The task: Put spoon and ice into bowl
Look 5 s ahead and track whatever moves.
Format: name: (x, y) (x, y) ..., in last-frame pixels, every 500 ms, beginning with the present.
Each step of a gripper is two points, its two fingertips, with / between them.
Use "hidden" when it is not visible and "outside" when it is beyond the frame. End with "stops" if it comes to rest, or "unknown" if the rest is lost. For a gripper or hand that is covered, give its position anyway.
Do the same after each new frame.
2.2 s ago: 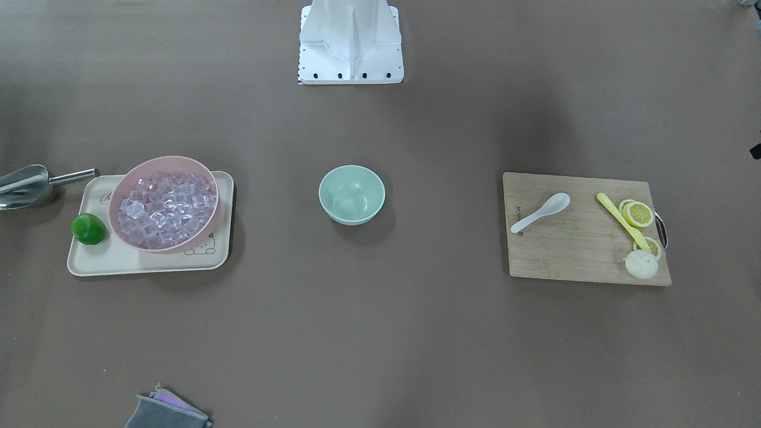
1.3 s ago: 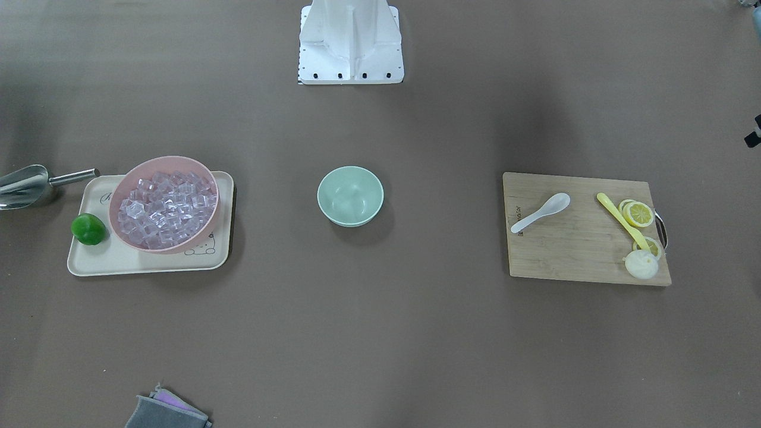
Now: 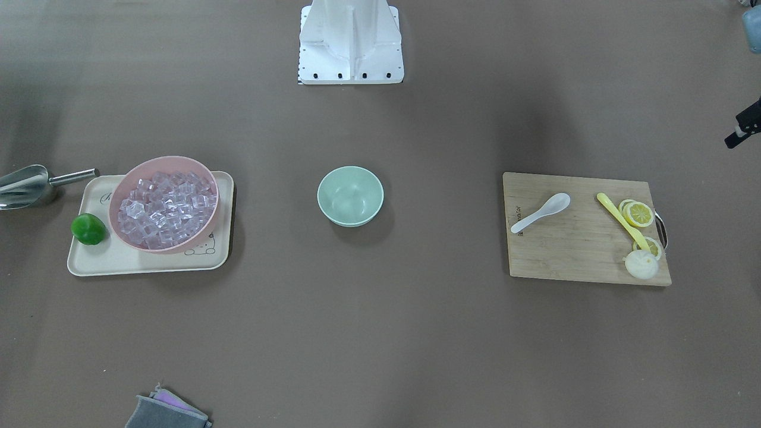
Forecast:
white ceramic spoon: (542, 210) (542, 210) (542, 210) (542, 210) (542, 210) (542, 210) (527, 213) (496, 216) (445, 214) (394, 213) (353, 212)
robot's left gripper: outside/(729, 145) (685, 192)/(646, 179) (597, 215)/(562, 201) (561, 218)/(536, 201) (559, 226)/(536, 208) (547, 223)/(527, 206) (536, 219)/(528, 212) (487, 215)/(484, 214) (386, 196)/(383, 194) (353, 197)/(350, 196) (366, 207)/(331, 193)
robot's right gripper: outside outside (77, 176)/(33, 198) (135, 176)/(92, 200) (149, 175)/(107, 200) (156, 174)/(114, 199) (161, 174)/(120, 198) (162, 174)/(121, 198) (166, 179)/(124, 202) (175, 182)/(133, 204) (172, 187)/(132, 207)

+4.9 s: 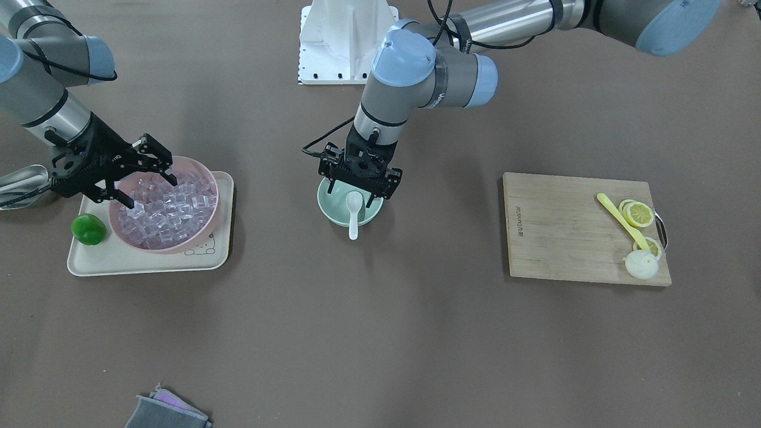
clear ice cube: (136, 208) (136, 208) (137, 207) (162, 203) (214, 194) (257, 191) (291, 194) (326, 196) (345, 197) stops
robot's left gripper: (365, 205)/(333, 193) (375, 213)/(332, 197) (384, 218)/(340, 203) (390, 220)/(347, 205) (467, 219)/(422, 201) (566, 213)/(521, 195) (583, 217)/(538, 200) (586, 220)/(542, 204) (614, 213)/(570, 199) (750, 203)/(701, 194) outside
robot's right gripper: (175, 185)/(135, 206) (158, 196)/(120, 213) (148, 203)/(126, 212) (148, 205)/(136, 210) (188, 196)/(176, 203) (304, 174)/(292, 179) (371, 162)/(356, 168) (362, 157)/(323, 170) (244, 169)/(199, 185) (37, 178)/outside outside

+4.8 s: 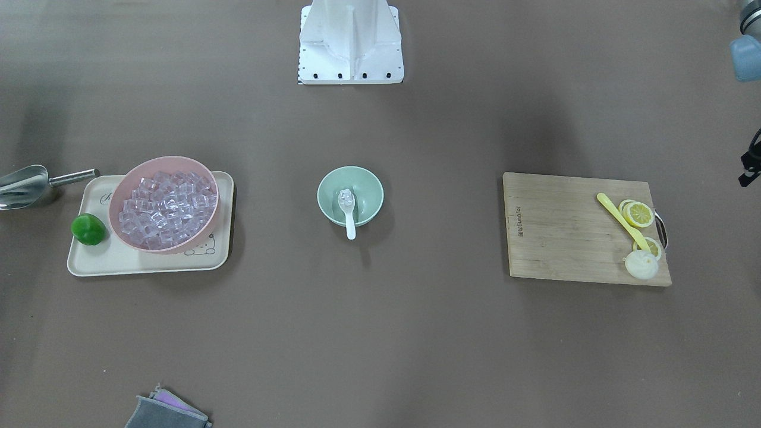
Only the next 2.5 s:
robot's left gripper: outside/(742, 184) outside outside stops

